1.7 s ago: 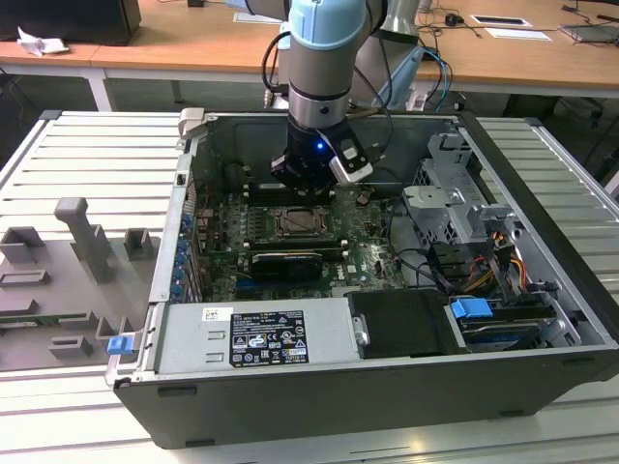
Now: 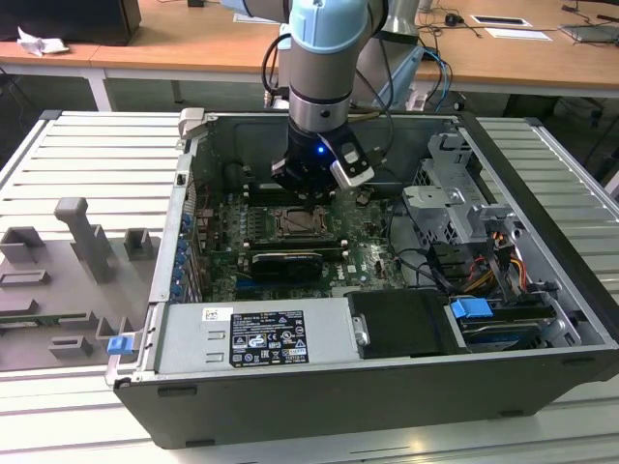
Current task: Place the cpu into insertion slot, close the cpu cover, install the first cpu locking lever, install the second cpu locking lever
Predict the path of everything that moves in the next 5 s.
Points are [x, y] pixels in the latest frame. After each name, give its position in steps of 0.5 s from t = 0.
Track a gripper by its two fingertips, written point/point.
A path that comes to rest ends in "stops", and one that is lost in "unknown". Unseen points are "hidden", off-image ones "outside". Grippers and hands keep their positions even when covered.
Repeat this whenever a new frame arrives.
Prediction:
gripper: [309, 210]/[309, 210] [309, 209]/[309, 209] [310, 207]/[309, 207] [310, 205]/[309, 205] [310, 207]/[310, 207] [311, 212]/[311, 212] [312, 201]/[312, 201] [312, 208]/[312, 208] [313, 226]/[312, 226] [292, 232]/[292, 232] [288, 239]/[287, 239]

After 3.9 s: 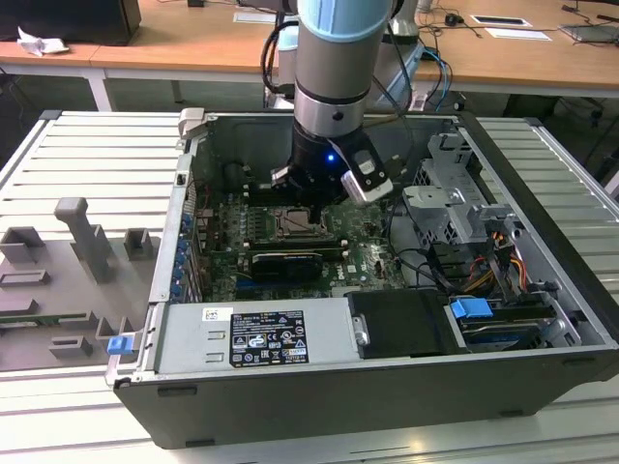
gripper: [314, 224]/[314, 224] [295, 231]/[295, 231] [288, 238]/[287, 238] [285, 234]/[285, 234] [284, 239]/[284, 239] [280, 239]/[279, 240] [278, 241]/[277, 241] [276, 242]/[276, 243] [275, 241]/[275, 241] stops

